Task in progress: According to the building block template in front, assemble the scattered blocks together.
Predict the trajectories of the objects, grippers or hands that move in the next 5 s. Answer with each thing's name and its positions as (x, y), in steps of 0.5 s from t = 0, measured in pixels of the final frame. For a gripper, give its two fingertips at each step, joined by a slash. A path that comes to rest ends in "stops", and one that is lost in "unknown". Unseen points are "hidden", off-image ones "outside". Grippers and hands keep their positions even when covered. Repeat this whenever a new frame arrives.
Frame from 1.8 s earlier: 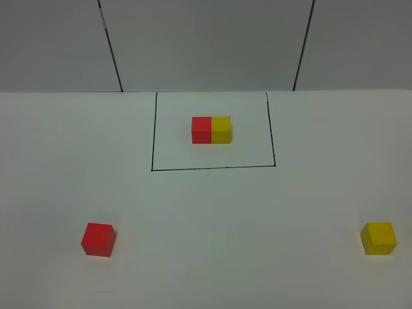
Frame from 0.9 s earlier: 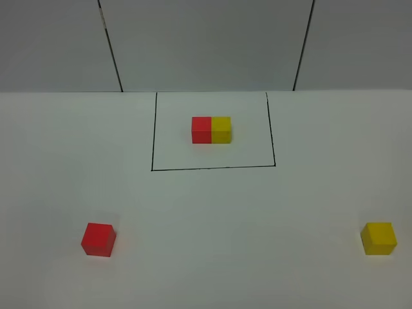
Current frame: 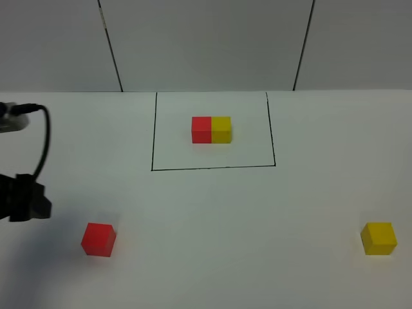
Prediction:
red cube: (99, 239) (99, 239) (99, 239) (99, 239) (98, 239) (105, 231) (139, 217) (173, 203) (188, 203) stops
left gripper: (19, 218)/(49, 212) (58, 228)/(104, 230) (74, 229)/(119, 232) (78, 240)/(122, 245) (81, 249)/(122, 254) (91, 237)/(117, 244) (130, 220)/(143, 234) (170, 203)/(169, 223) (187, 201)/(181, 224) (187, 198)/(180, 224) (190, 193)/(185, 219)

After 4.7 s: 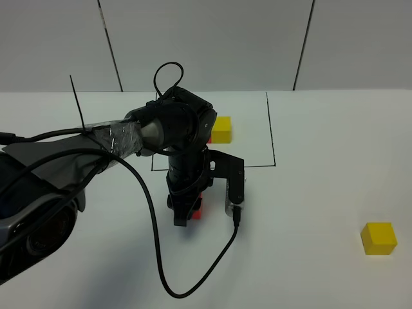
left gripper: (187, 197)/(180, 224) (192, 191)/(188, 216) (173, 164)/(185, 175) (112, 118)/(128, 128) (12, 103)/(35, 111) outside outside outside outside outside outside

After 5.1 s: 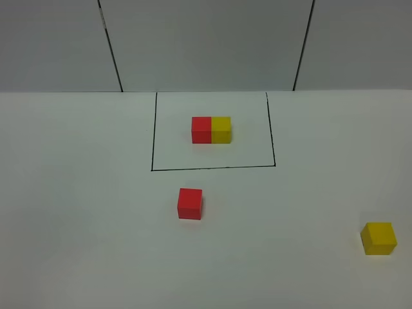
yellow cube: (379, 238) (379, 238) (379, 238) (379, 238) (379, 238) (379, 238) (379, 238) (379, 238) (374, 228) (333, 199) (266, 182)
right gripper: outside outside outside outside outside (373, 229)/(395, 234) (360, 236)/(394, 230) (359, 243)/(398, 234) (365, 234)/(379, 225) (334, 213)/(330, 195) (275, 204)/(270, 181)

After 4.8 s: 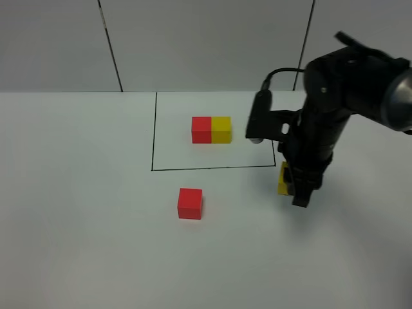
yellow cube: (290, 179) (239, 188) (228, 206) (217, 205) (214, 206) stops
right gripper: (299, 205)/(294, 181) (248, 207)/(243, 184) (233, 221)/(231, 199) (223, 220)/(220, 199) (222, 222)/(218, 200) (222, 224)/(218, 200) (227, 207)/(231, 187) (233, 182)/(248, 172) outside outside outside

